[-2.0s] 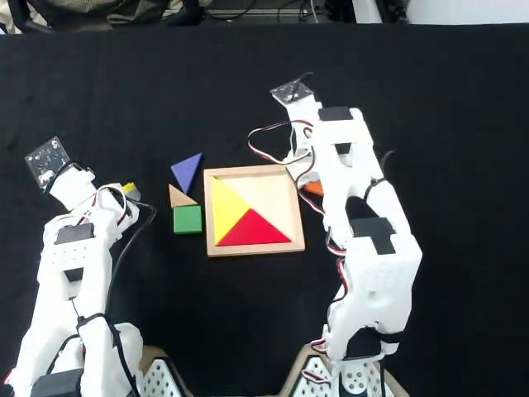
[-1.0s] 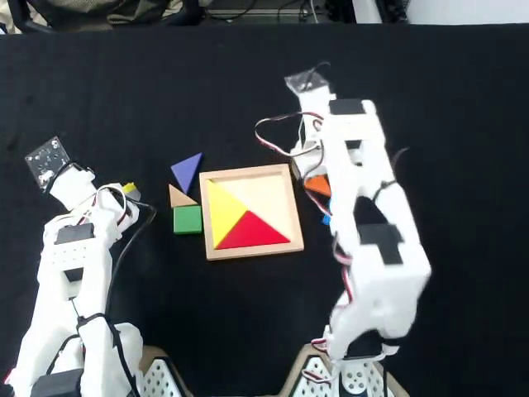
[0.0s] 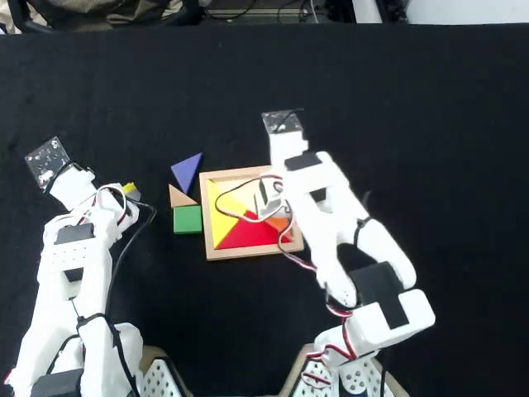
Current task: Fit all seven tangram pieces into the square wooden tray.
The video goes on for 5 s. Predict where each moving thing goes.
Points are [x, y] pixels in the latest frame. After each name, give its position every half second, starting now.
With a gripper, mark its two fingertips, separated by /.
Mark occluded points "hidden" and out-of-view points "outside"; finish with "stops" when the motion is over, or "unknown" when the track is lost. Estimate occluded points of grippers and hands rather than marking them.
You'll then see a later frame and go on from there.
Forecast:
purple triangle: [187, 170] [187, 170] [187, 170] [187, 170] [187, 170] [187, 170] [187, 170] [187, 170] [187, 170] [177, 170] [161, 169]
left gripper: [130, 203]/[136, 193] [130, 203]/[136, 193] [130, 203]/[136, 193] [130, 203]/[136, 193] [130, 203]/[136, 193] [130, 203]/[136, 193] [133, 208]/[147, 197] [142, 211]/[171, 201] [161, 179]/[189, 172] [160, 167]/[186, 162] [146, 167]/[170, 164]
right gripper: [272, 218]/[293, 216] [272, 220]/[292, 217] [275, 223]/[296, 218] [275, 219]/[297, 213] [275, 218]/[298, 212] [276, 218]/[301, 211] [294, 219]/[319, 213] [327, 221]/[351, 218] [325, 217]/[348, 214] stops

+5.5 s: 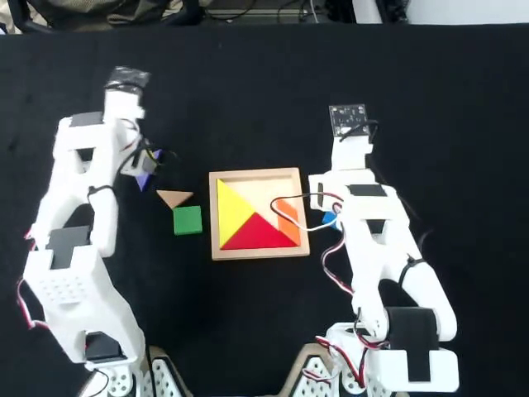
purple triangle: [145, 168] [145, 168] [151, 179] [160, 195] [161, 194] hidden hidden hidden [161, 170] stops
small tan triangle: [174, 198] [174, 198] [177, 201] [182, 207] stops
left gripper: [132, 168]/[155, 165] [135, 151]/[162, 146] [144, 169]/[172, 170] [150, 177]/[177, 188] [146, 186]/[167, 194] [156, 208]/[171, 208] [157, 205]/[170, 202] [148, 186]/[159, 185] [138, 168]/[148, 168] [155, 168]/[181, 156] [153, 173]/[186, 151]

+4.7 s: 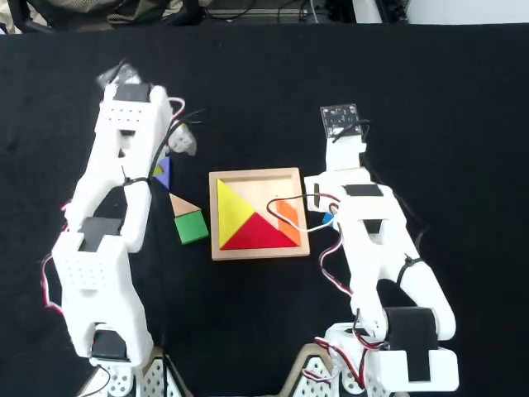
purple triangle: [161, 170] [162, 170] [162, 171] [161, 172] [167, 172] [198, 175] [246, 192] [270, 192] [284, 189] [284, 187] [284, 185]
left gripper: [157, 171]/[192, 151] [151, 174]/[182, 151] [146, 177]/[173, 152] [146, 182]/[172, 157] [152, 181]/[177, 158] [182, 180]/[211, 159] [231, 194]/[264, 177] [254, 198]/[280, 179] [267, 198]/[291, 177] [238, 181]/[276, 161] [210, 164]/[262, 145]
right gripper: [326, 214]/[347, 212] [324, 215]/[345, 212] [322, 215]/[344, 212] [322, 215]/[344, 212] [323, 215]/[345, 212] [328, 213]/[350, 211] [366, 205]/[386, 208] [372, 205]/[391, 208] [374, 204]/[394, 208] [372, 204]/[392, 208] [370, 204]/[389, 207]

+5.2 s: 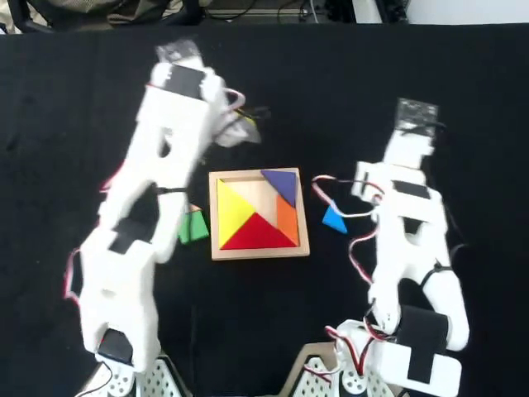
left gripper: [198, 157]/[256, 138] [116, 183]/[136, 177] [114, 199]/[124, 196] [114, 204]/[122, 201] [116, 206]/[123, 203] [116, 206]/[123, 203] [122, 205]/[130, 202] [122, 205]/[129, 202] [118, 206]/[126, 203] [83, 215]/[90, 211] [78, 217]/[85, 213]
right gripper: [369, 203]/[388, 207] [315, 187]/[337, 183] [292, 183]/[313, 178] [283, 189]/[303, 182] [277, 197]/[297, 189] [275, 199]/[295, 191] [275, 201]/[294, 193] [263, 213]/[282, 204] [269, 232]/[289, 222] [194, 219]/[208, 205] [178, 222]/[193, 207]

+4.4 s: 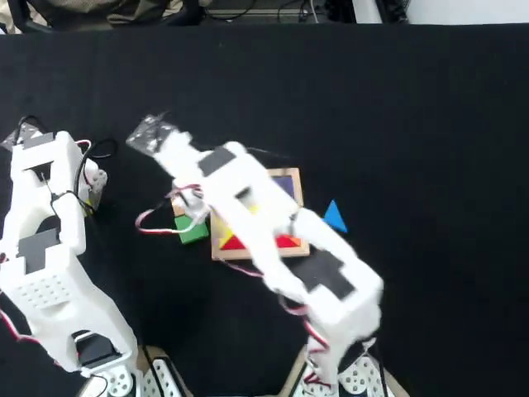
right gripper: [198, 218]/[212, 204] [182, 222]/[197, 206] [171, 228]/[190, 209] [166, 234]/[188, 211] [165, 234]/[188, 211] [165, 234]/[188, 211] [165, 233]/[187, 211] [165, 233]/[186, 210] [166, 234]/[186, 211] [169, 235]/[187, 211] [172, 232]/[187, 212]

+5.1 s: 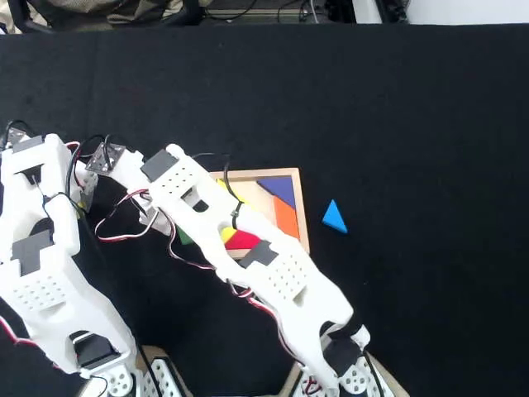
right gripper: [172, 229]/[187, 211] [176, 222]/[190, 205] [246, 168]/[266, 159] [263, 193]/[281, 188] [264, 210]/[282, 206] [262, 216]/[280, 211] [259, 221]/[277, 215] [258, 226]/[277, 219] [256, 215]/[277, 207] [260, 217]/[282, 209] [267, 214]/[288, 208]

